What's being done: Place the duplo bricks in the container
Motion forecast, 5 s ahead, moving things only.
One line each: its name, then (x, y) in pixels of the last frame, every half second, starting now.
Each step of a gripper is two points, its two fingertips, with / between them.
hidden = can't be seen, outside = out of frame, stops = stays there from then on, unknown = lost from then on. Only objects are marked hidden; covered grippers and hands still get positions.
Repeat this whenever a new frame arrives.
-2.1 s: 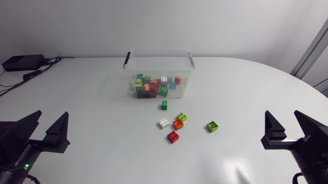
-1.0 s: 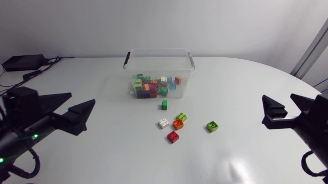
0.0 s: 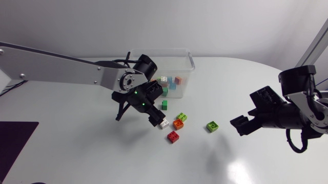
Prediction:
white duplo brick: (163, 123) hidden hidden (163, 93) (155, 59) (153, 75) (156, 80) (157, 80) (157, 80) (157, 80) hidden
lime green duplo brick: (212, 126) (212, 126) (212, 126) hidden hidden hidden hidden hidden hidden (174, 89) (174, 89)
robot's left gripper: (148, 112)/(160, 125) (159, 117)/(168, 130) (159, 122)/(162, 127) (159, 97)/(163, 102) (153, 64)/(158, 67) (147, 51)/(155, 54) (137, 36)/(154, 41) (117, 20)/(138, 28) (125, 66)/(142, 81) (148, 100)/(161, 115) (157, 106)/(173, 116)
robot's right gripper: (228, 126)/(247, 117) (218, 127)/(233, 118) (210, 128)/(225, 120) (207, 132)/(217, 125) (209, 127)/(214, 123) (196, 91)/(202, 88) (185, 56)/(192, 53) (165, 48)/(172, 45) (162, 54)/(178, 48) (204, 77)/(223, 67) (207, 100)/(226, 90)

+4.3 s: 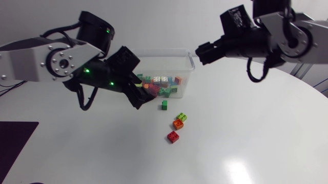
dark green duplo brick: (165, 105) (165, 105) (165, 105) (165, 105) hidden hidden (163, 78) (156, 64) (149, 64) (144, 81) (144, 81)
robot's left gripper: (141, 85)/(155, 102) (154, 105)/(168, 119) (154, 107)/(171, 114) (159, 105)/(174, 108) (161, 109)/(169, 110) (159, 107)/(164, 108) (161, 83)/(166, 85) (155, 40)/(160, 40) (143, 54)/(161, 56) (130, 53)/(150, 61) (127, 91)/(143, 105)
robot's right gripper: (193, 56)/(212, 48) (207, 94)/(226, 84) (203, 106)/(221, 94) (202, 110)/(220, 98) (201, 111)/(219, 99) (199, 112)/(217, 100) (189, 118)/(205, 106) (188, 119)/(204, 107) (185, 122)/(200, 111) (183, 120)/(196, 109) (181, 124)/(193, 113)

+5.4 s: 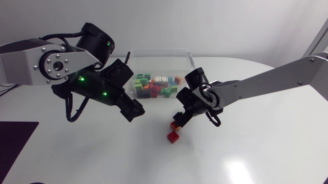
lime green duplo brick: hidden hidden (207, 95) (212, 72) (204, 55) (189, 50) hidden (180, 89) (180, 89) (180, 89) hidden
red duplo brick: (173, 136) (173, 136) (173, 136) hidden hidden hidden (144, 91) (142, 56) (147, 48) (152, 71) (154, 84)
robot's left gripper: (129, 102)/(144, 117) (142, 122)/(155, 140) (160, 138)/(172, 157) (166, 134)/(177, 150) (171, 135)/(175, 141) (156, 122)/(161, 128) (142, 94)/(147, 99) (138, 53)/(144, 55) (148, 46)/(154, 48) (142, 42)/(160, 46) (123, 20)/(146, 24)
robot's right gripper: (176, 122)/(188, 111) (185, 120)/(189, 116) (204, 101)/(209, 98) (211, 79)/(217, 76) (202, 59)/(209, 57) (176, 51)/(183, 48) (158, 58)/(170, 53) (173, 56)/(190, 49) (180, 99)/(196, 89) (171, 128)/(184, 116) (170, 132)/(180, 122)

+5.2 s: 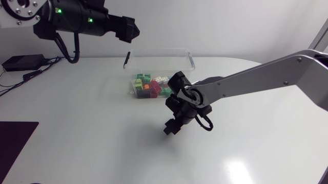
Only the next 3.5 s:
orange duplo brick: hidden hidden (176, 66) hidden hidden (178, 82) stops
robot's left gripper: (118, 30)/(141, 37) (101, 44)/(125, 54) (80, 65)/(104, 77) (68, 80)/(93, 91) (60, 85)/(86, 96) (49, 91)/(77, 102) (43, 95)/(72, 105) (36, 94)/(67, 105)
robot's right gripper: (171, 132)/(180, 125) (178, 122)/(183, 118) (171, 68)/(178, 65) (167, 44)/(174, 41) (156, 49)/(165, 46) (178, 40)/(196, 34) (238, 40)/(263, 34) (280, 62)/(311, 57)

